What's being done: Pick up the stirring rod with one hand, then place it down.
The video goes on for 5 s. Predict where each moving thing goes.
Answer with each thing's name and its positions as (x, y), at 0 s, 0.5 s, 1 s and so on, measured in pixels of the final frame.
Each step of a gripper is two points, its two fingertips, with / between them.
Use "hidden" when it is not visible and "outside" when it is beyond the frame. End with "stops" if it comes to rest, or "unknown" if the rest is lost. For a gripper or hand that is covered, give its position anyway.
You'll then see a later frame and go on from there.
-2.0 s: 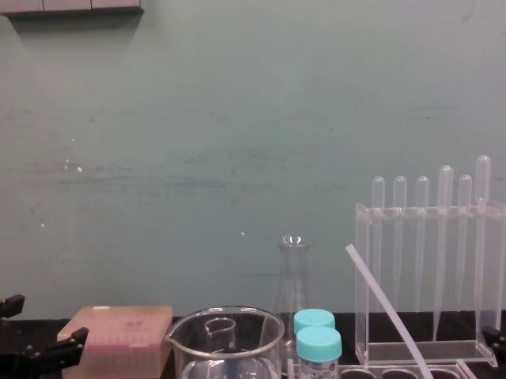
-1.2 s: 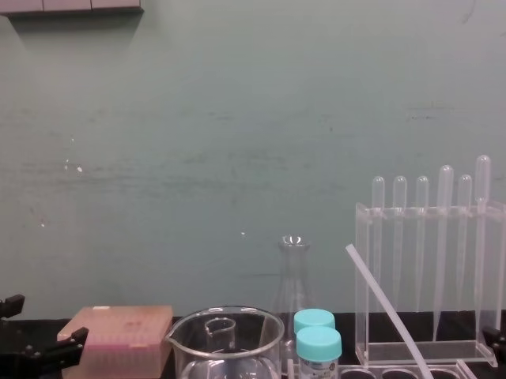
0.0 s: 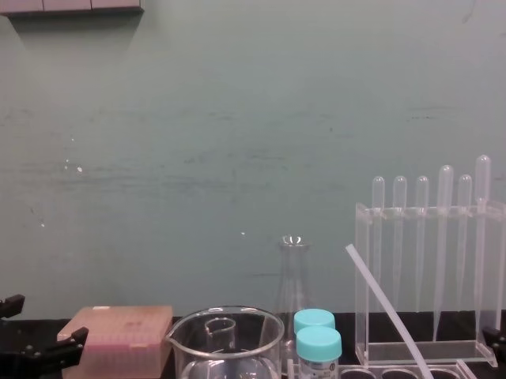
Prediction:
right black gripper: (486, 336)/(504, 302) (486, 336)/(504, 302) (486, 336)/(504, 302) (486, 335)/(504, 301) (471, 306)/(504, 270) (436, 237)/(497, 194) (365, 242)/(419, 204) (337, 288)/(382, 262) (335, 294)/(380, 267) (338, 291)/(377, 268) (347, 285)/(368, 272)

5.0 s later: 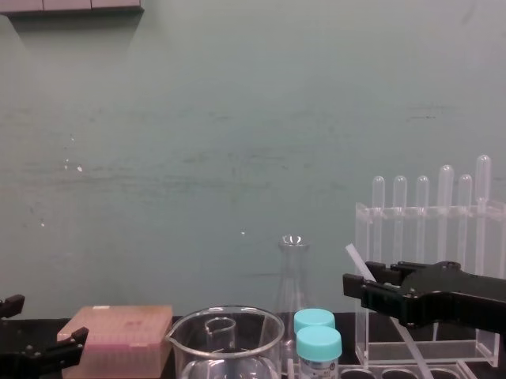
white stirring rod: (404, 332) (405, 331) (411, 284) (418, 237) (422, 221) (424, 226) stops
right black gripper: (347, 285)/(368, 272) (359, 282)/(367, 277) (375, 226)/(384, 221) (391, 170)/(401, 164) (397, 151)/(408, 145) (398, 157)/(409, 151) stops

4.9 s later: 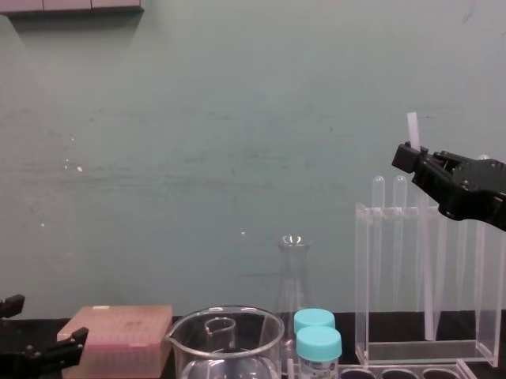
white stirring rod: (425, 227) (425, 227) (425, 227) (426, 240) (424, 267) (420, 299) (417, 325) (415, 324) (405, 332) stops
right black gripper: (398, 158)/(409, 152) (398, 158)/(409, 152) (398, 158)/(409, 152) (396, 168)/(406, 163) (392, 198)/(402, 193) (386, 235)/(395, 229) (379, 266)/(388, 261) (378, 264)/(387, 258) (366, 268)/(388, 250) (401, 280)/(430, 257) (435, 292)/(472, 264)

